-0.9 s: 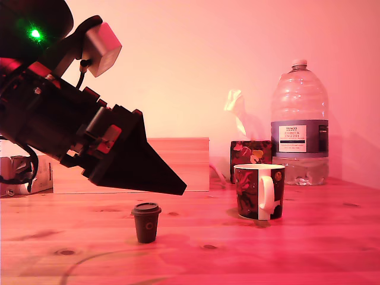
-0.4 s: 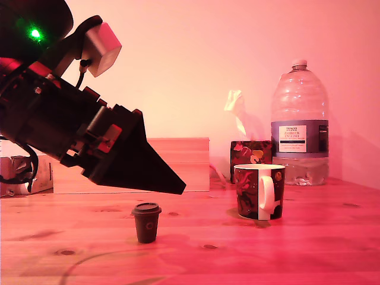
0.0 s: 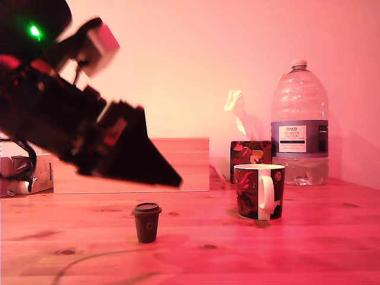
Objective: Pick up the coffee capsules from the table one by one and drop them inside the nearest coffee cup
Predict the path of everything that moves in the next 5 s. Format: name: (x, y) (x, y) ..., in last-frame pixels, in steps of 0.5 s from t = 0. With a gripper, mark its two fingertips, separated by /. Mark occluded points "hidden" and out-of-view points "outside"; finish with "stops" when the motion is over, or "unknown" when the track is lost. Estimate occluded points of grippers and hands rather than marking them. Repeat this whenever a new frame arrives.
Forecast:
small dark cup-shaped coffee capsule: (146, 222) (146, 222) (146, 222) (146, 222) (146, 222) (146, 222) (146, 222) (146, 222) (146, 222) (146, 222) (144, 213)
black robot gripper: (180, 183)/(178, 180) (126, 156)/(124, 153) (97, 185)/(94, 182) (109, 184)/(104, 180) (139, 205)/(126, 194) (144, 220)/(131, 205) (155, 224)/(141, 209) (163, 228)/(149, 213) (164, 231)/(151, 216) (162, 232)/(150, 219) (156, 224)/(151, 217)

